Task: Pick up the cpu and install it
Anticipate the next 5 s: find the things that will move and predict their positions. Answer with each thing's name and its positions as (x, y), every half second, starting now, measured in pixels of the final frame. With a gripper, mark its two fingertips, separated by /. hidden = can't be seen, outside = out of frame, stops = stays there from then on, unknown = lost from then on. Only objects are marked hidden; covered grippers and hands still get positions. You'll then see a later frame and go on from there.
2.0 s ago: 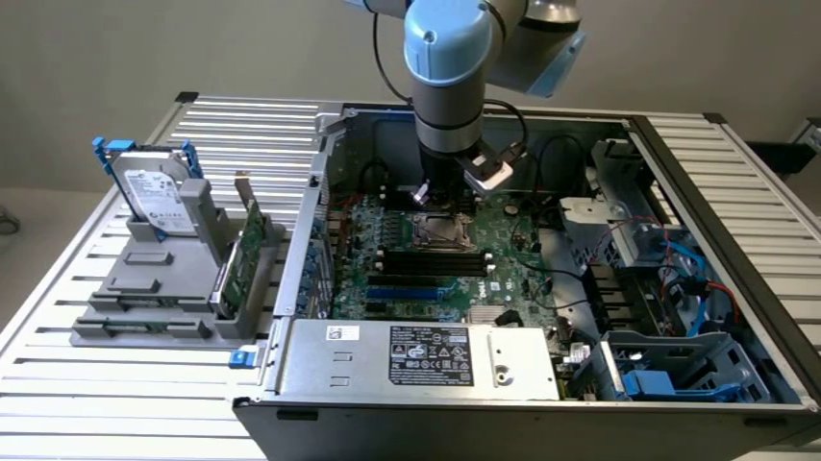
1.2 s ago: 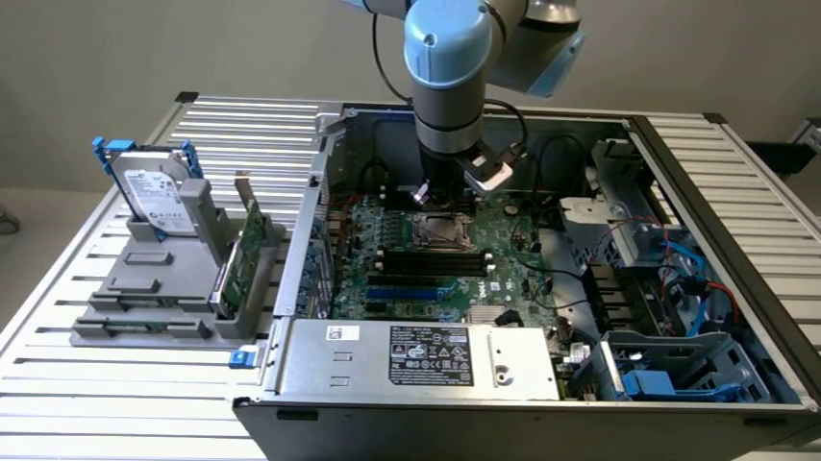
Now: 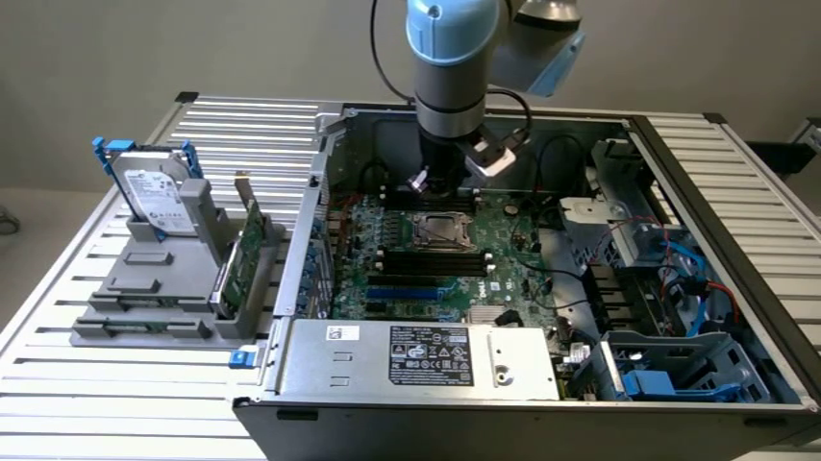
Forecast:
gripper: (449, 198)/(449, 198) (445, 199)/(445, 199) (445, 196)/(445, 196) (445, 198)/(446, 198) (446, 204)/(446, 204) (445, 210)/(446, 209) (445, 210)/(446, 210) (445, 210)/(446, 210) (445, 210)/(445, 210) (442, 211)/(442, 211) (439, 215)/(439, 215)

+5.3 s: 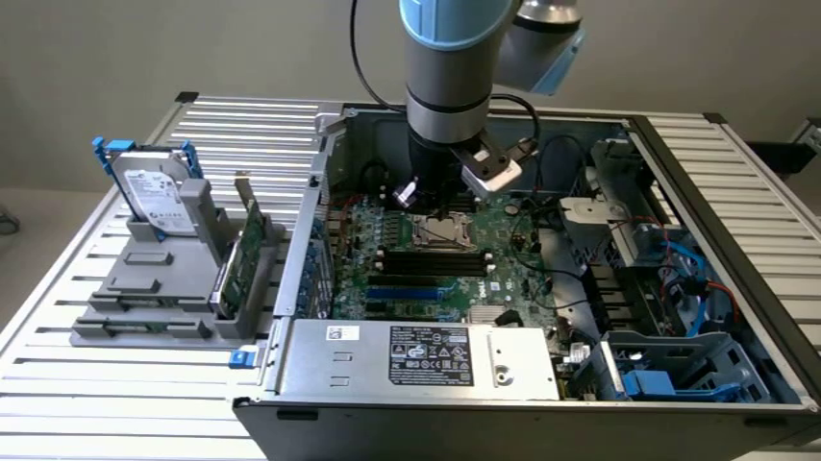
gripper: (440, 216)/(440, 215) (440, 219)/(441, 219) (439, 224)/(439, 223) (436, 228)/(436, 227) (431, 231)/(431, 230) (426, 233)/(427, 233) (420, 236)/(420, 235) (416, 237)/(416, 236) (413, 240)/(413, 240) (412, 236)/(413, 236) (413, 233)/(414, 233)

